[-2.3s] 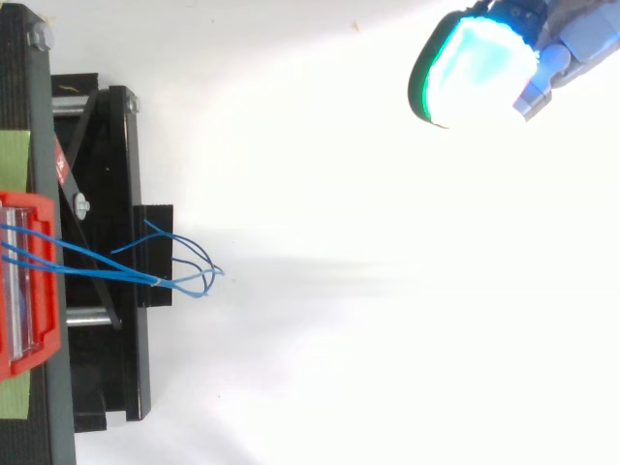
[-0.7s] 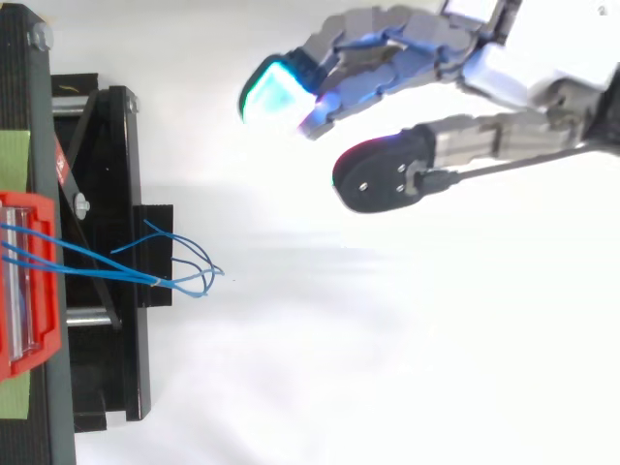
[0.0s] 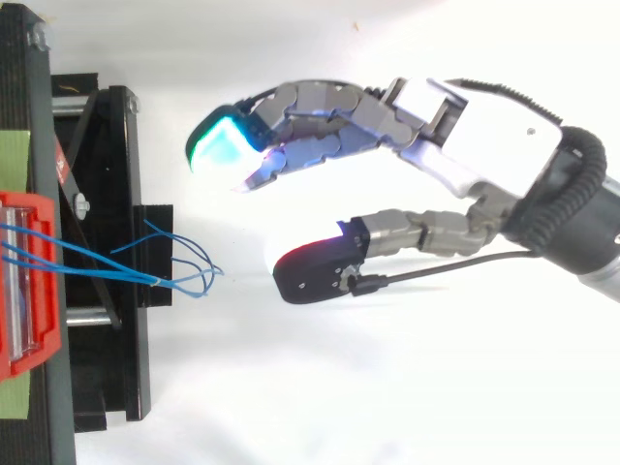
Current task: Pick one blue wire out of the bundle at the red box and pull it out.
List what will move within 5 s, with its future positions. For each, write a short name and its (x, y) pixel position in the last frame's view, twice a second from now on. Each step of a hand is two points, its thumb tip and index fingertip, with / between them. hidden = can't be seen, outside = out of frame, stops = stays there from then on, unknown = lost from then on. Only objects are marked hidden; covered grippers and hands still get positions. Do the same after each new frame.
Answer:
five-fingered robot hand: (270, 261)/(201, 182) (217, 296)/(161, 234) (192, 325)/(139, 263) (184, 350)/(139, 288) (174, 347)/(135, 297) (167, 331)/(130, 293) (159, 322)/(121, 296) (155, 318)/(118, 301) (152, 314)/(118, 305) (152, 312)/(119, 308) (152, 311)/(121, 310)

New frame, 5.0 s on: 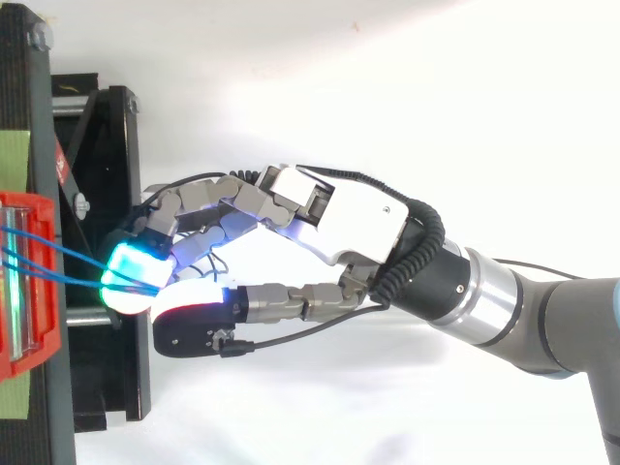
five-fingered robot hand: (152, 311)/(121, 310) (152, 319)/(121, 319) (158, 316)/(135, 318) (158, 320)/(137, 318) (158, 325)/(139, 318) (158, 328)/(141, 318) (156, 326)/(141, 317) (154, 323)/(141, 316) (153, 325)/(143, 317) (154, 330)/(146, 319) (154, 335)/(150, 321)

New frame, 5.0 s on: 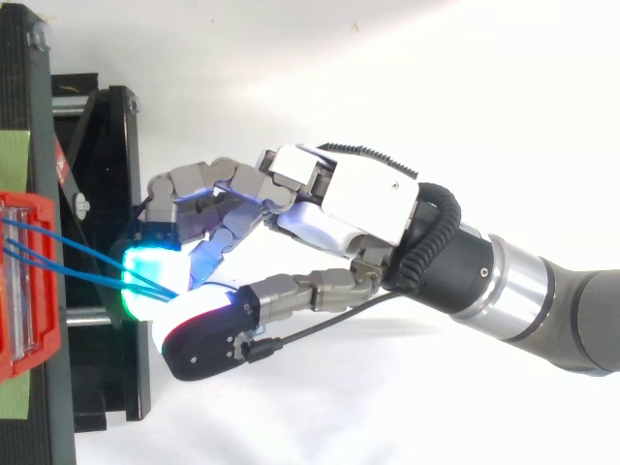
bundle of blue wires: (130, 283) (133, 284) (135, 287) (134, 290) (133, 290) (139, 291) (141, 294) (139, 300) (136, 300) stops
five-fingered robot hand: (154, 335)/(150, 321) (153, 325)/(149, 320) (155, 319)/(148, 322) (156, 327)/(147, 326) (152, 342)/(146, 328) (154, 332)/(149, 329) (152, 327)/(150, 332) (153, 337)/(150, 338) (152, 346)/(150, 340) (151, 347)/(148, 337) (152, 351)/(146, 337)

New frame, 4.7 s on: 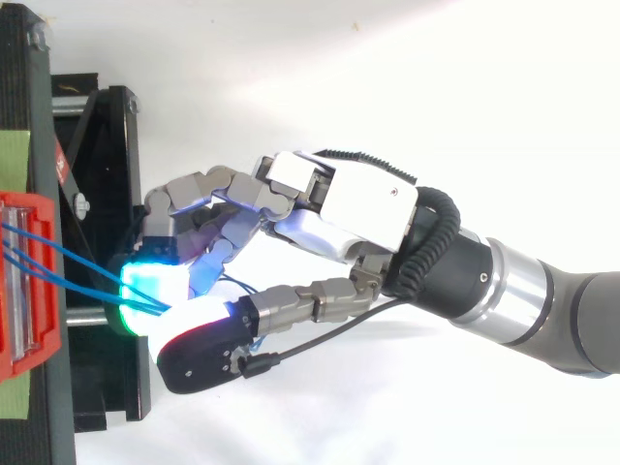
five-fingered robot hand: (151, 347)/(147, 336) (153, 354)/(145, 338) (151, 357)/(136, 331) (154, 362)/(130, 336) (151, 357)/(133, 339) (150, 361)/(137, 343) (151, 365)/(140, 346) (153, 349)/(146, 337) (155, 350)/(155, 338) stops

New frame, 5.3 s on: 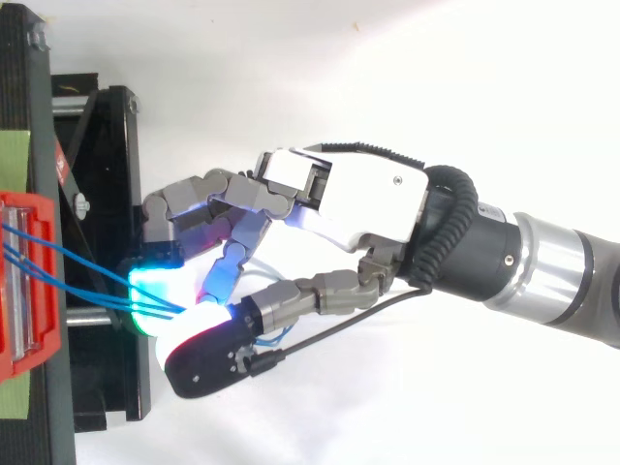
five-fingered robot hand: (158, 352)/(160, 337) (158, 352)/(163, 338) (159, 359)/(162, 340) (162, 364)/(157, 342) (159, 358)/(157, 340) (155, 349)/(160, 338) (157, 352)/(158, 338) (158, 353)/(156, 338) (158, 354)/(154, 337) (157, 352)/(153, 335) (156, 346)/(152, 332)

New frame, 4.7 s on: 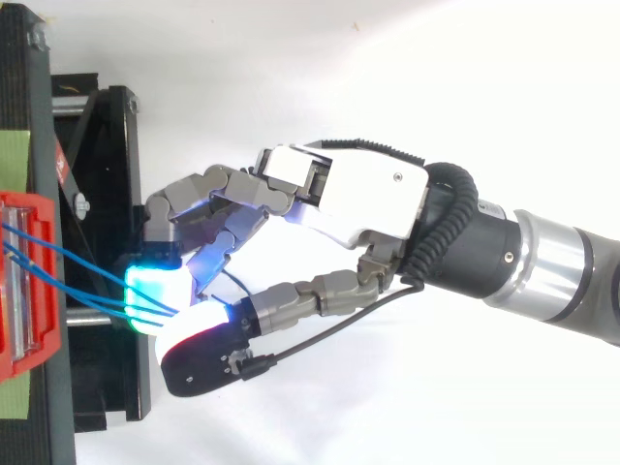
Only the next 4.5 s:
bundle of blue wires: (132, 301) (134, 299) (138, 297) (143, 299) (142, 295) (148, 295) (144, 291) (142, 293) (128, 281) (127, 274)
five-fingered robot hand: (157, 351)/(153, 334) (155, 343)/(151, 330) (153, 337)/(150, 327) (152, 336)/(149, 327) (150, 332)/(151, 324) (149, 329)/(150, 323) (149, 326)/(150, 318) (150, 328)/(145, 320) (148, 325)/(131, 308) (160, 324)/(95, 293)

